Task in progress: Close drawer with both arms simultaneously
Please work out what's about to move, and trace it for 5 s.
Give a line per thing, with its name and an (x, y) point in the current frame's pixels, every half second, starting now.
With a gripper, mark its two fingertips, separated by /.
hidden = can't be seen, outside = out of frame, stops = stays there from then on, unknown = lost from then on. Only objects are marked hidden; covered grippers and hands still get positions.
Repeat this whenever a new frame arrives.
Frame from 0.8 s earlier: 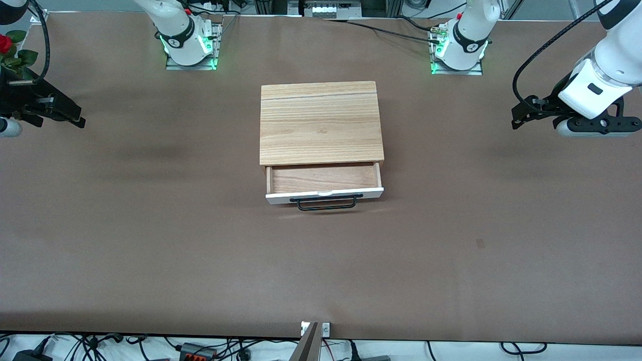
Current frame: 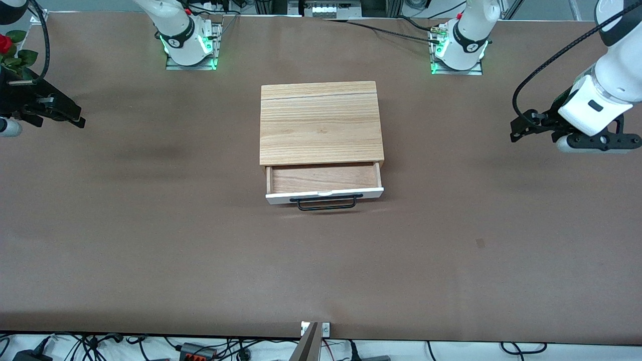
white-front wooden drawer with black handle: (323, 163) (323, 163) (323, 163) (323, 163) (323, 163) (323, 162) (322, 159) (322, 155) (321, 148) (321, 141) (321, 141)
robot's left gripper: (512, 140)/(550, 140) (468, 166)/(504, 171) (432, 185)/(466, 191) (394, 199)/(425, 204) (367, 207)/(395, 210) (357, 203)/(385, 207) (359, 200)/(386, 204) (360, 189)/(387, 194) (362, 179)/(389, 184) (360, 169)/(387, 175) (360, 169)/(387, 174)
robot's right gripper: (43, 124)/(82, 125) (64, 126)/(101, 126) (142, 167)/(171, 162) (208, 203)/(235, 199) (250, 217)/(277, 213) (261, 215)/(288, 210) (262, 208)/(288, 203) (263, 201)/(289, 196) (261, 187)/(287, 182) (258, 179)/(283, 174) (258, 179)/(283, 174)

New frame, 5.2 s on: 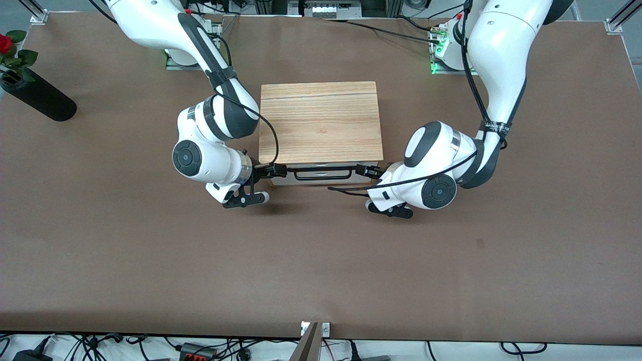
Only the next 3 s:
robot's left gripper: (360, 169)/(387, 175) (367, 185)/(394, 189) (398, 203)/(427, 206) (439, 196)/(472, 198) (509, 175)/(547, 173) (526, 145)/(567, 142) (524, 138)/(564, 135)
robot's right gripper: (258, 179)/(283, 174) (237, 180)/(265, 173) (146, 177)/(181, 174) (69, 143)/(110, 146) (63, 134)/(100, 137) (68, 132)/(105, 134) (68, 129)/(105, 132)

